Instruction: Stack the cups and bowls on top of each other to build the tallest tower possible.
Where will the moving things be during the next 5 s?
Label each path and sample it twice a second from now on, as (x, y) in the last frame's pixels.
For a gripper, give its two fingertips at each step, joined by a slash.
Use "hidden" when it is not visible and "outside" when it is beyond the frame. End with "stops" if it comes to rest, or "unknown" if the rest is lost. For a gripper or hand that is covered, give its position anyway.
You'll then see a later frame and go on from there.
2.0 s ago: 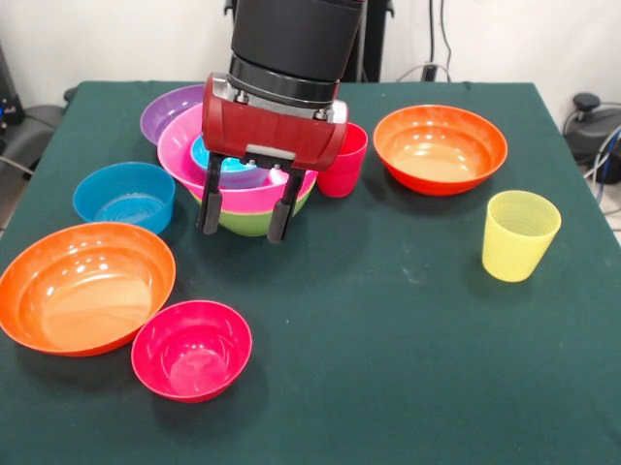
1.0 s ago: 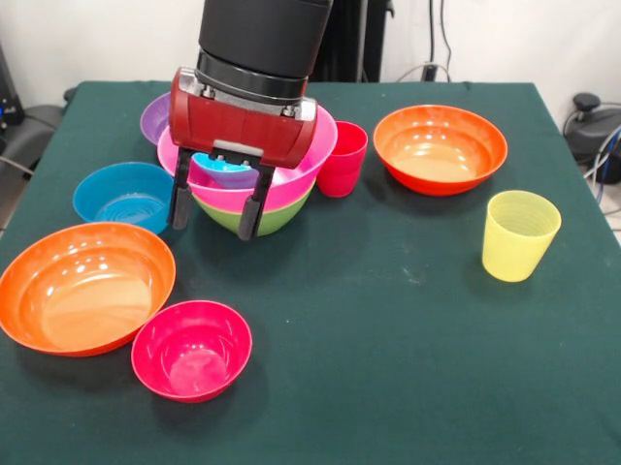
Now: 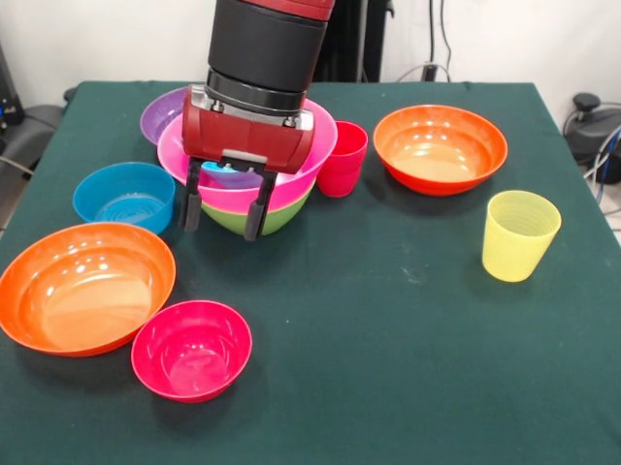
gripper: (248, 237)/(202, 230) (242, 232)/(198, 226) (215, 231)/(171, 223) (194, 220)/(148, 211) (207, 214)/(160, 205) (224, 214)/(176, 206) (247, 215)/(197, 206) (284, 215)/(233, 206) (244, 225)/(188, 211) (192, 262)/(136, 246) (202, 297)/(149, 283)

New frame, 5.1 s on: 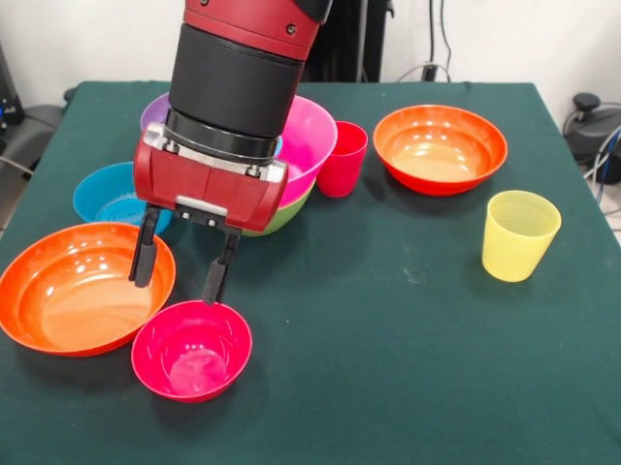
gripper: (207, 301)/(154, 287) (214, 304)/(162, 290) (233, 309)/(180, 296) (259, 313)/(206, 300) (262, 316)/(211, 304) (266, 323)/(216, 312) (263, 329)/(215, 317) (263, 342)/(215, 331) (263, 351)/(216, 340) (260, 357)/(213, 345) (254, 361)/(207, 348)

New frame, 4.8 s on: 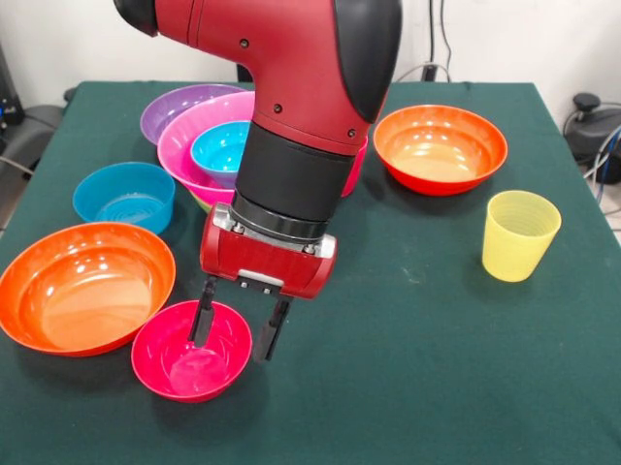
gripper: (258, 357)/(211, 345) (253, 362)/(206, 349) (243, 365)/(196, 352) (245, 368)/(199, 354) (263, 372)/(217, 358) (273, 374)/(229, 360) (257, 385)/(213, 371) (242, 382)/(198, 367) (244, 375)/(201, 360) (246, 378)/(203, 363) (252, 382)/(209, 368)

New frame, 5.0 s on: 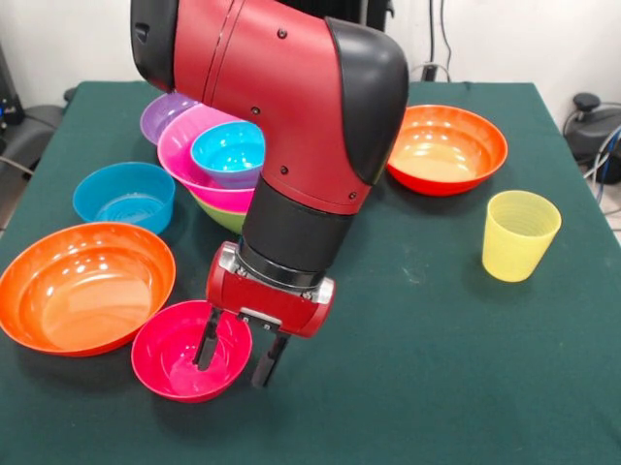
small hot pink bowl: (191, 351) (191, 351) (191, 351) (191, 351) (191, 351) (191, 351) (191, 351) (191, 351) (178, 346) (174, 344) (180, 347)
wide orange bowl: (86, 289) (86, 289) (86, 289) (86, 289) (86, 289) (86, 289) (86, 289) (86, 289) (77, 287) stops
gripper: (254, 383)/(212, 369) (267, 386)/(227, 374) (271, 387)/(232, 375) (256, 383)/(217, 370) (253, 380)/(214, 366) (251, 370)/(212, 356) (251, 366)/(212, 353) (253, 369)/(218, 357) (225, 363)/(225, 363) (223, 363)/(223, 363) (230, 365)/(230, 365)

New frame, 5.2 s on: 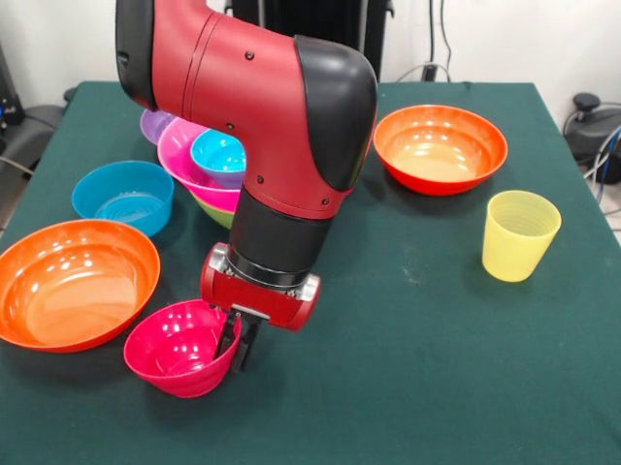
small hot pink bowl: (182, 348) (191, 348) (200, 335) (198, 297) (188, 242) (176, 171) (190, 106) (196, 65) (188, 59) stops
gripper: (232, 366)/(232, 366) (241, 369)/(241, 369) (251, 359)/(251, 359) (252, 326)/(252, 326) (244, 270)/(244, 270) (229, 199)/(229, 199) (249, 130)/(249, 130) (252, 95)/(252, 95) (237, 90)/(237, 90) stops

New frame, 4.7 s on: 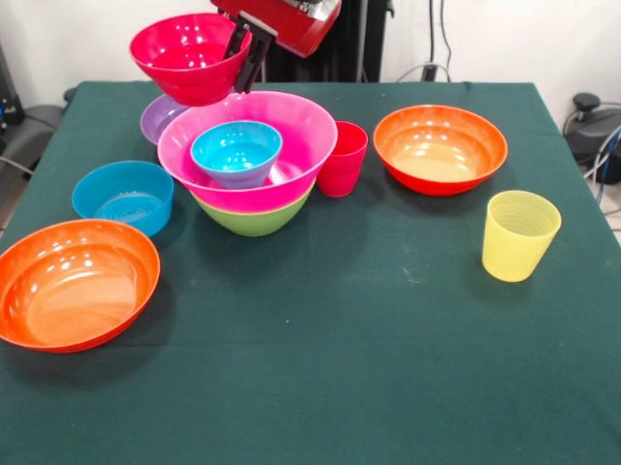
small hot pink bowl: (191, 58) (189, 62) (189, 69) (189, 75) (192, 78) (199, 80) (203, 83) (208, 93) (215, 99) (218, 101) (219, 101)
gripper: (235, 89)/(235, 89) (233, 92)/(233, 92) (232, 99)/(232, 99) (232, 105)/(232, 105) (235, 107)/(235, 107) (241, 108)/(241, 108) (245, 111)/(245, 111) (252, 120)/(252, 120) (258, 127)/(258, 127) stops

